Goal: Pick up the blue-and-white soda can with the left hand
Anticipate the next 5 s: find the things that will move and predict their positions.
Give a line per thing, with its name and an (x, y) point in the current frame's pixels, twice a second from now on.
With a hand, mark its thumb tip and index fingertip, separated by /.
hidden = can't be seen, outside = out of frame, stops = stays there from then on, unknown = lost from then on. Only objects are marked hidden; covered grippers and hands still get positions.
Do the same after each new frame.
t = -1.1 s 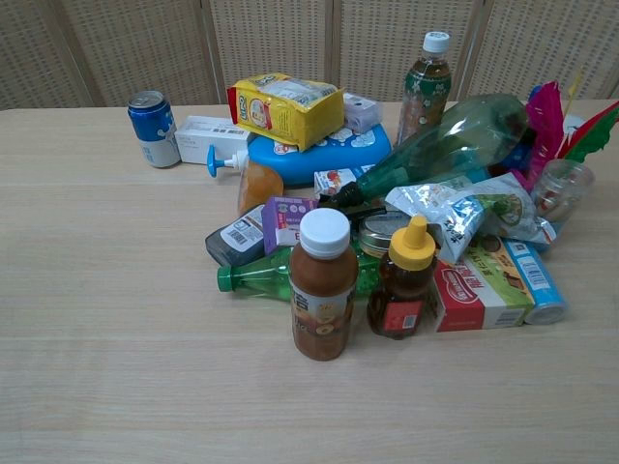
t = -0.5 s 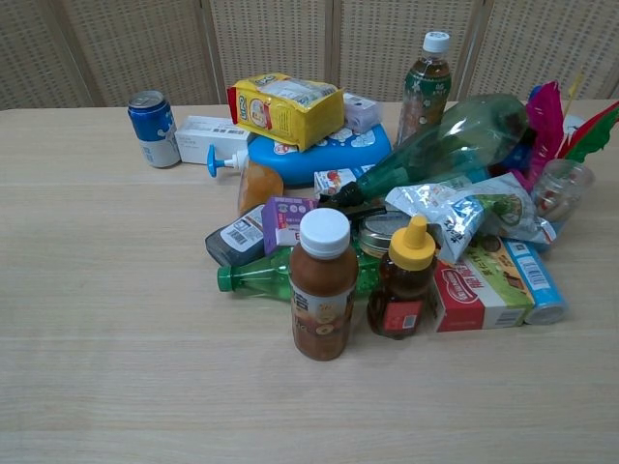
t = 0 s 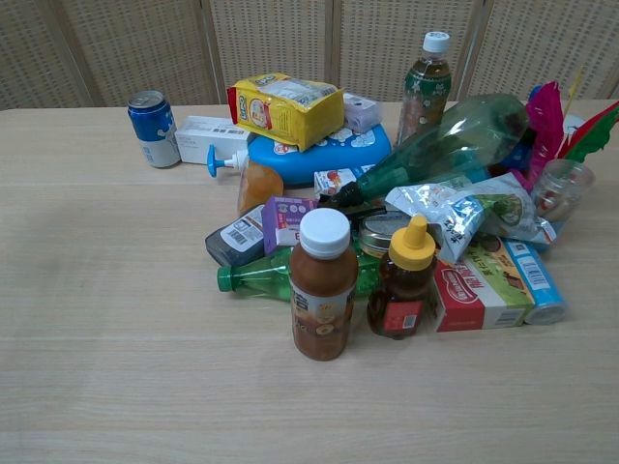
blue-and-white soda can: (154, 130) (154, 130) (154, 130) (154, 130) (158, 131) (171, 138) (182, 147) (191, 151) (191, 151) (192, 151) (176, 141)
white cardboard box: (216, 142) (216, 142) (216, 142) (216, 142) (219, 143) (232, 145) (240, 143) stops
blue pump bottle: (308, 156) (308, 156) (308, 156) (308, 156) (312, 157) (326, 158) (333, 158) stops
yellow snack pack: (286, 110) (286, 110) (286, 110) (286, 110) (291, 111) (305, 112) (312, 111) stops
lavender tissue pack: (359, 112) (359, 112) (359, 112) (359, 112) (363, 113) (375, 113) (382, 112) stops
tea bottle with green label: (424, 97) (424, 97) (424, 97) (424, 97) (429, 96) (445, 95) (453, 95) stops
left robot hand: outside (53, 171)/(66, 112) (113, 148)/(110, 108) (140, 130)/(131, 99) (157, 125)/(146, 97) (162, 137)/(153, 109) (140, 154)/(141, 123) (111, 161)/(121, 127) (170, 149)/(164, 116) (204, 149)/(192, 118) (178, 125)/(172, 103)

